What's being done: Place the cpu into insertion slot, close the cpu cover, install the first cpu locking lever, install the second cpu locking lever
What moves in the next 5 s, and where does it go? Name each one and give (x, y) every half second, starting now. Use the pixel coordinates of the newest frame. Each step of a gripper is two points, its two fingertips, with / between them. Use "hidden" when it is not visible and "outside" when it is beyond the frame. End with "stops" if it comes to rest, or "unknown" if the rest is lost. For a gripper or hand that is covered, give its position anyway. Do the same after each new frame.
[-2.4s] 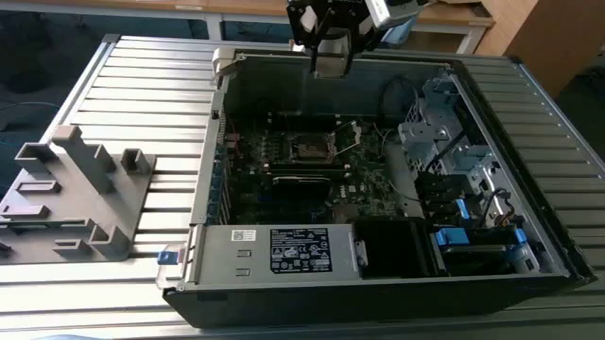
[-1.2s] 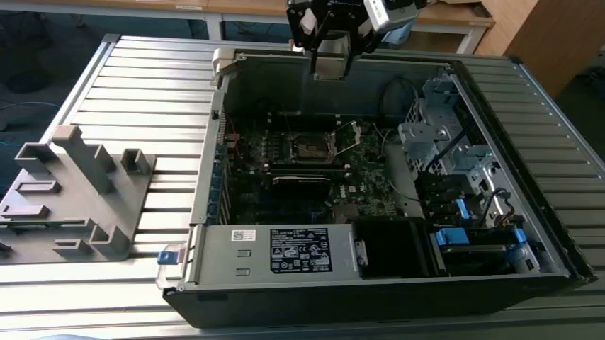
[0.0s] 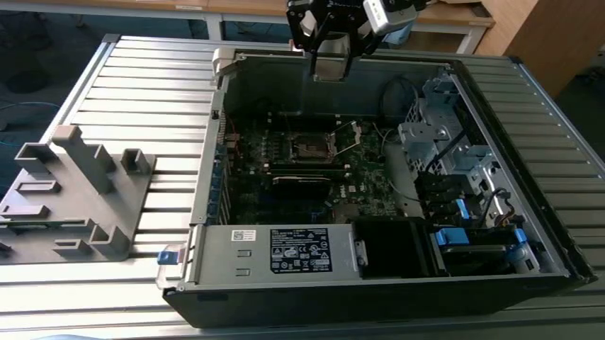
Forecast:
silver square CPU: (329, 70) (329, 70) (329, 71) (329, 72) (328, 73) (328, 75) (328, 76) (327, 77) (327, 79) (326, 82) (326, 85)
gripper: (341, 76)/(314, 75) (341, 76)/(314, 75) (341, 76)/(314, 75) (341, 78)/(314, 77) (341, 79)/(313, 78) (340, 80)/(313, 79) (340, 80)/(313, 80) (340, 81)/(313, 80) (340, 83)/(313, 82) (339, 86)/(312, 85) (338, 90)/(312, 90)

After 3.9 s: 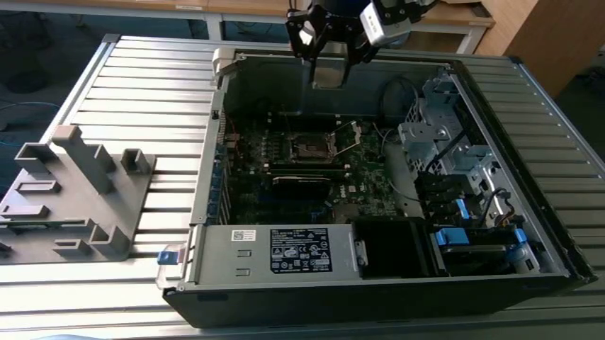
silver square CPU: (327, 78) (326, 81) (326, 85) (325, 88) (324, 91) (323, 93) (323, 96) (322, 98) (322, 100) stops
gripper: (340, 82)/(313, 82) (339, 85)/(312, 84) (338, 89)/(312, 89) (337, 93)/(311, 92) (336, 95)/(310, 95) (336, 98)/(310, 97) (335, 101)/(310, 100) (335, 102)/(310, 101) (335, 103)/(310, 103) stops

